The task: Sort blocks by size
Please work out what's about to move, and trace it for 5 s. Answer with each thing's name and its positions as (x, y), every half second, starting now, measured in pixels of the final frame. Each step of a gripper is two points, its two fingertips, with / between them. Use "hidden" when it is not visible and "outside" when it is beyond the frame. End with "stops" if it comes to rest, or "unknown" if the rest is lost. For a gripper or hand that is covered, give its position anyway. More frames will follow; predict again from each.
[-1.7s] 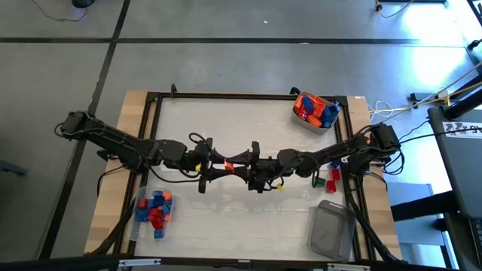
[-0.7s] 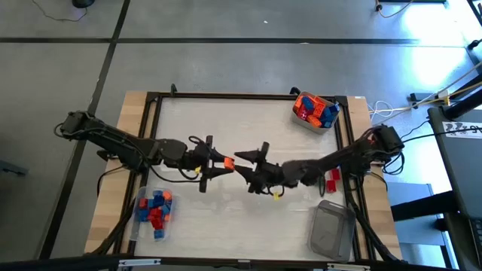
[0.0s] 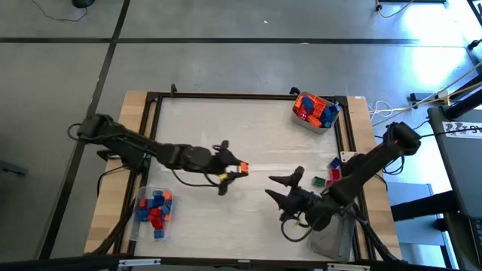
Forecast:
orange block: (243, 167) (267, 182) (289, 199) (309, 215) (318, 217) (313, 218) (308, 220) (303, 221) (300, 219) stops
robot's left gripper: (247, 166)/(247, 173) (270, 179)/(269, 187) (292, 197)/(291, 204) (313, 212)/(311, 219) (321, 215)/(320, 222) (322, 218)/(320, 225) (322, 218)/(320, 226) (322, 216)/(318, 229) (309, 217)/(304, 229) (300, 209)/(294, 219) (296, 214)/(293, 219)
robot's right gripper: (265, 188)/(269, 177) (294, 200)/(294, 191) (313, 208)/(315, 202) (325, 222)/(327, 216) (325, 222)/(327, 216) (318, 215)/(319, 209) (308, 214)/(309, 207) (308, 215)/(309, 208) (309, 218)/(310, 212) stops

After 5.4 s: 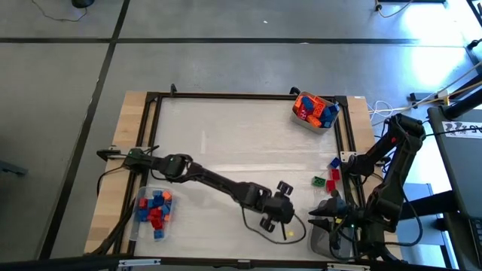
orange block: hidden (281, 205) (273, 203) (265, 200) (242, 191) (231, 190) (235, 198) (238, 197) (243, 191) (248, 186) (248, 187)
robot's left gripper: (289, 203)/(286, 209) (280, 200)/(277, 206) (275, 200)/(273, 205) (273, 201)/(270, 206) (244, 187)/(243, 193) (213, 169)/(215, 175) (236, 193)/(236, 200) (241, 193)/(241, 200) (246, 186)/(246, 194) (252, 181)/(251, 189) (251, 183)/(251, 191)
robot's right gripper: (308, 221)/(309, 214) (306, 225)/(307, 218) (293, 224)/(297, 212) (286, 225)/(289, 211) (280, 221)/(283, 208) (270, 213)/(274, 200) (257, 212)/(258, 200) (247, 204)/(248, 193) (244, 195)/(245, 185) (243, 190)/(245, 180) (244, 186)/(244, 182)

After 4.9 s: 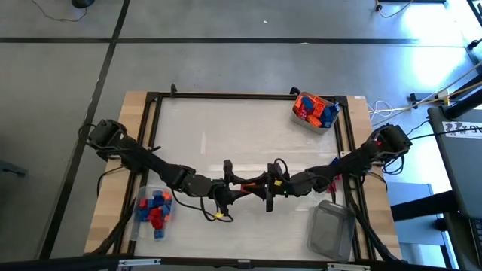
orange block: (248, 187) (248, 186) (273, 193) (304, 218) (320, 221) hidden hidden (330, 231) stops
robot's left gripper: (251, 183)/(251, 190) (251, 182)/(250, 193) (236, 191)/(234, 203) (243, 200)/(241, 212) stops
robot's right gripper: (243, 186)/(244, 182) (244, 186)/(244, 182) (267, 195)/(267, 190) (299, 219)/(299, 215) (328, 228)/(331, 225) (333, 232)/(340, 225) (308, 209)/(315, 197) (312, 185)/(317, 175) (318, 186)/(324, 173) (315, 186)/(321, 175) (317, 183)/(319, 178)

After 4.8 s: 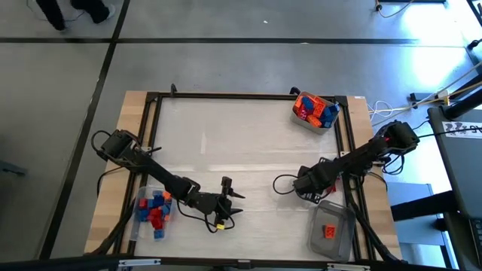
robot's right gripper: (316, 185)/(319, 178) (311, 184)/(314, 178) (314, 208)/(318, 201) (330, 226)/(335, 220) (328, 230)/(334, 223) (327, 227)/(337, 216) (320, 190)/(332, 183) (323, 185)/(334, 179) (324, 187)/(336, 183) (323, 189)/(335, 184) (321, 185)/(333, 180)

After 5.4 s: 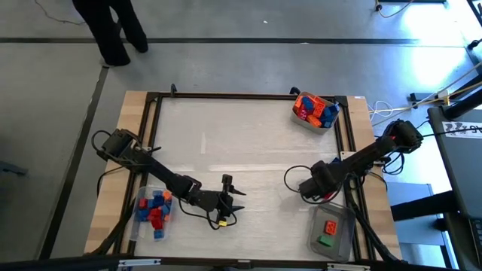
robot's right gripper: (326, 189)/(338, 183) (328, 192)/(339, 186) (323, 186)/(334, 180) (305, 182)/(315, 176) (298, 189)/(303, 178) (303, 187)/(304, 174) (302, 187)/(303, 177) (303, 189)/(305, 182) (310, 203)/(311, 196) (330, 222)/(334, 216) (331, 224)/(339, 215)

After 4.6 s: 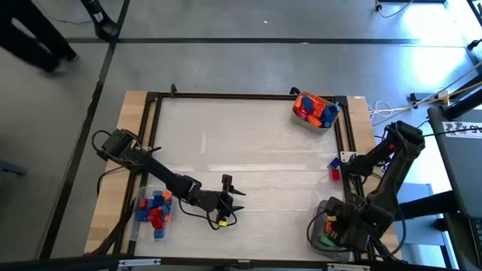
red block: (335, 174) hidden hidden hidden hidden hidden hidden hidden hidden hidden (299, 158)
robot's right gripper: (332, 224)/(336, 217) (331, 222)/(339, 212) (324, 191)/(336, 185) (329, 174)/(341, 169) (328, 176)/(340, 172) (321, 184)/(332, 180) (323, 179)/(335, 176) (312, 180)/(323, 175) (296, 185)/(305, 179) (301, 176)/(313, 172) (303, 176)/(314, 173)

